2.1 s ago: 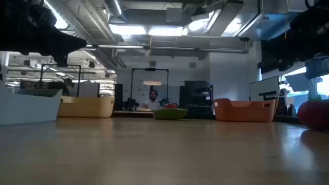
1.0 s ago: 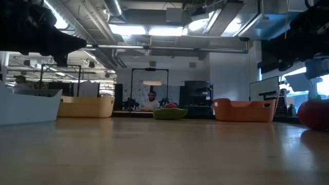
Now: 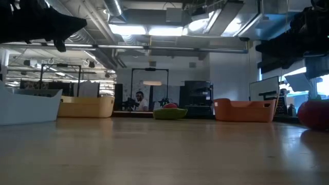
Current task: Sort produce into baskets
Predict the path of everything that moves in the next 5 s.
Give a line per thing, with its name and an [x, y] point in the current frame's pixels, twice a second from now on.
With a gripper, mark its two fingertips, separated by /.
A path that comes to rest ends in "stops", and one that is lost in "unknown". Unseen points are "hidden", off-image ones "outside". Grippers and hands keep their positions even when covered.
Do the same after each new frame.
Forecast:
green gourd: [170, 114] [170, 114] [170, 114] [170, 114] [170, 114] [170, 114] [170, 114] [170, 114] [171, 114] [168, 101] [154, 78]
robot's left gripper: [87, 21]/[87, 21] [106, 21]/[106, 21] [132, 32]/[132, 32] [144, 41]/[148, 39] [150, 59]/[157, 57] [159, 80]/[166, 78] [163, 92]/[168, 92] [162, 106]/[164, 108] [161, 114]/[162, 115] [158, 109]/[159, 109] [144, 74]/[145, 74]
robot's right gripper: [256, 50]/[256, 50] [255, 51]/[255, 51] [255, 51]/[255, 51] [255, 52]/[255, 52] [256, 54]/[256, 54] [256, 55]/[256, 55] stops

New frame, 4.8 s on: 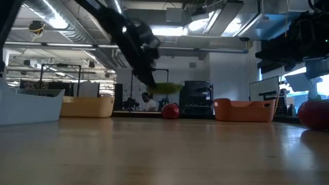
green gourd: [164, 88] [136, 68] [107, 72] [98, 87] [97, 93] [96, 97] hidden hidden hidden hidden hidden
robot's left gripper: [154, 87]/[155, 86] [125, 64]/[127, 64] [95, 73]/[100, 74] [89, 89]/[96, 90] [88, 96]/[95, 96] [88, 96]/[94, 97] [85, 95]/[94, 96] [98, 82]/[106, 84] [121, 70]/[128, 67] [132, 63]/[140, 58] [145, 70]/[153, 65]

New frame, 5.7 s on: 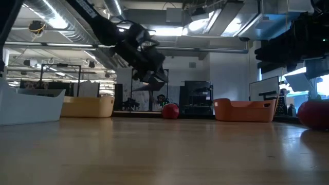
red tomato: [170, 111] [170, 111] [170, 111] [170, 111] [170, 111] [170, 111] [173, 112] [174, 112] [179, 105] [191, 92] [210, 93]
robot's left gripper: [161, 85]/[169, 82] [166, 82]/[174, 79] [164, 78]/[172, 74] [166, 86]/[174, 82] [169, 100]/[178, 98] [168, 105]/[177, 103] [171, 109]/[179, 108] [173, 109]/[178, 108] [179, 97]/[183, 95] [189, 83]/[194, 81] [195, 80]/[200, 77]

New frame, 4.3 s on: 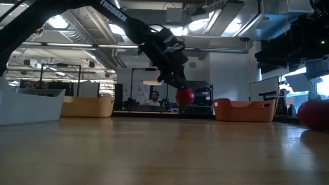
red tomato: [185, 96] [199, 86] [228, 103] [235, 112] [216, 112] [218, 112] stops
robot's left gripper: [184, 88]/[189, 86] [196, 76]/[201, 73] [194, 83]/[199, 80] [201, 81]/[208, 76] [195, 64]/[200, 58] [171, 66]/[174, 59] [167, 67]/[170, 59] [169, 64]/[172, 56] stops
robot's right gripper: [255, 57]/[257, 61] [255, 57]/[257, 60] [255, 57]/[257, 60] [255, 59]/[256, 62] [250, 64]/[250, 67] [242, 53]/[243, 57] [223, 68]/[228, 70] [213, 83]/[215, 80] [214, 94]/[216, 88] [213, 94]/[213, 87] [220, 111]/[216, 103]

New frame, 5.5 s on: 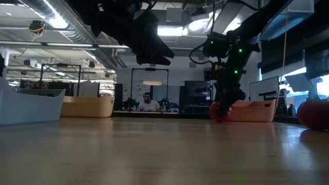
red tomato: [220, 112] [217, 105] [221, 85] [227, 83] [229, 95] [226, 107] [231, 110] [238, 111] [240, 111] stops
robot's right gripper: [219, 111]/[217, 106] [215, 100]/[214, 97] [218, 74]/[219, 70] [227, 79]/[231, 78] [228, 91]/[233, 90] [223, 103]/[227, 102] [222, 106]/[228, 104] [225, 93]/[231, 90] [235, 73]/[240, 75] [245, 71]/[247, 75] [254, 70]/[255, 75]

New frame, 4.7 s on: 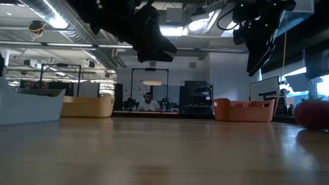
red tomato: [314, 115] [314, 115] [314, 115] [314, 115] [314, 115] [314, 115] [314, 115] [313, 114] [304, 110] [264, 87] [241, 91]
robot's right gripper: [249, 71]/[251, 75] [259, 76]/[260, 80] [282, 89]/[284, 91] [306, 96]/[307, 99] [307, 97]/[306, 98] [309, 97]/[308, 98] [310, 97]/[310, 99] [318, 111]/[318, 111] [310, 108]/[310, 108] [263, 84]/[266, 84] [233, 82]/[239, 82]

